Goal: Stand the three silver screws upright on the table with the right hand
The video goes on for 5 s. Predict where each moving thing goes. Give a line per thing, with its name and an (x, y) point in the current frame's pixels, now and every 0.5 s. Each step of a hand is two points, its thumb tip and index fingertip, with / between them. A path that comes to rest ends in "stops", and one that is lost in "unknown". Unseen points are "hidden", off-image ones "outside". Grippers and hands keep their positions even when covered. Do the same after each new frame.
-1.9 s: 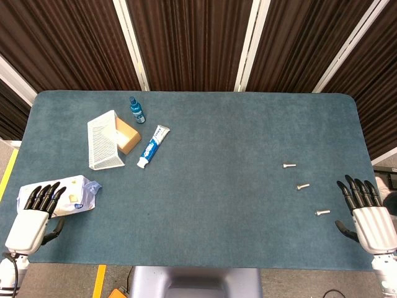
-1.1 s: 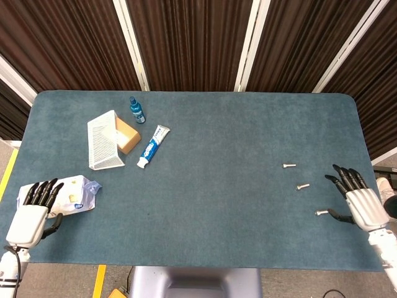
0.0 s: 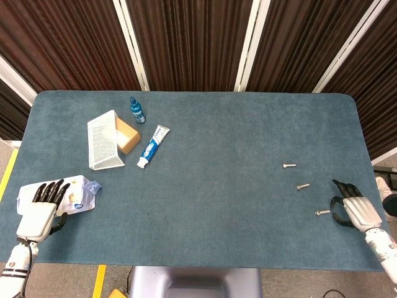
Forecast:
silver screw: (323, 212) (323, 212) (323, 212) (322, 213) (320, 212) (316, 211) (313, 212) stops
right robot hand: (334, 213)/(331, 209) (331, 214)/(329, 209) (330, 215)/(328, 209) (329, 215)/(327, 209) (328, 213)/(326, 208) (324, 211)/(321, 207) (319, 212)/(316, 207) (317, 212)/(312, 204) (319, 198)/(314, 188) (316, 189)/(312, 181) (311, 188)/(309, 182)

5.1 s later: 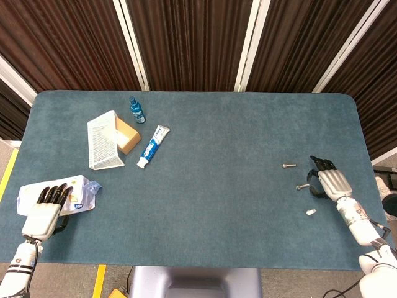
right robot hand: (311, 188)/(308, 183) (309, 188)/(307, 183) (308, 189)/(307, 184) (306, 186)/(305, 181) (305, 187)/(302, 181) (305, 188)/(299, 177) (305, 189)/(297, 178) (306, 185)/(298, 173) (307, 169)/(304, 160) (297, 167)/(295, 160) (297, 168)/(295, 163)

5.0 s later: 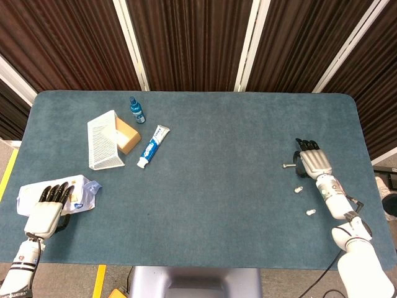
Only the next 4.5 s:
left robot hand: (68, 214)/(74, 186) (68, 214)/(73, 185) (68, 214)/(73, 185) (67, 214)/(73, 185) (68, 215)/(74, 186) (69, 215)/(75, 188) (69, 215)/(75, 187) (68, 213)/(72, 184) (64, 212)/(67, 183) (62, 217)/(65, 186)
right robot hand: (297, 168)/(295, 163) (295, 168)/(293, 163) (294, 168)/(293, 164) (294, 169)/(293, 165) (297, 166)/(296, 161) (300, 168)/(295, 158) (300, 167)/(294, 155) (304, 171)/(300, 151) (322, 188)/(324, 158) (340, 205)/(342, 172)

